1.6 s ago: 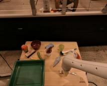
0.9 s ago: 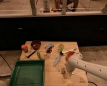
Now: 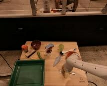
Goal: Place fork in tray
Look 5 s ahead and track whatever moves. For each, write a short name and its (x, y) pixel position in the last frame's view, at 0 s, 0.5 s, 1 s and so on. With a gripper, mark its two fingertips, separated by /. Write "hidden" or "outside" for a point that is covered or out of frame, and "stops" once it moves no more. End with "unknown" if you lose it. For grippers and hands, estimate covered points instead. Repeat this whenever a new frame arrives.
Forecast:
robot's right gripper: (65, 76)/(63, 68) (64, 72)/(64, 71) (64, 72)/(64, 72) (64, 72)/(64, 72) (64, 71)/(64, 70) (61, 69)/(61, 68) (58, 69)/(58, 68) (55, 70)/(55, 69) (53, 70)/(52, 69) (49, 70)/(49, 70) (45, 71)/(45, 70)

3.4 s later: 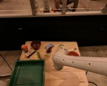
robot's right gripper: (56, 69)/(55, 69) (53, 70)/(52, 69) (50, 70)/(49, 69) (46, 71)/(46, 70) (43, 71)/(42, 71) (40, 71)/(40, 70) (38, 71)/(37, 70) (37, 71)/(36, 70) (36, 71)/(35, 70) (35, 70)/(35, 70) (35, 70)/(35, 69)

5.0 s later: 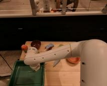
robot's right gripper: (35, 70)/(35, 69) (35, 69)/(35, 69) (35, 69)/(35, 69) (35, 69)/(35, 68) (35, 69)/(35, 68) (36, 69)/(35, 67) (36, 68)/(35, 67) (36, 68)/(35, 67) (37, 68)/(35, 66) stops

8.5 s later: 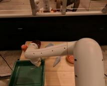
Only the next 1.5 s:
silver metal fork: hidden (39, 68) (37, 71) (36, 73)
robot's right gripper: (40, 68)/(33, 64) (41, 70)/(31, 64) stops

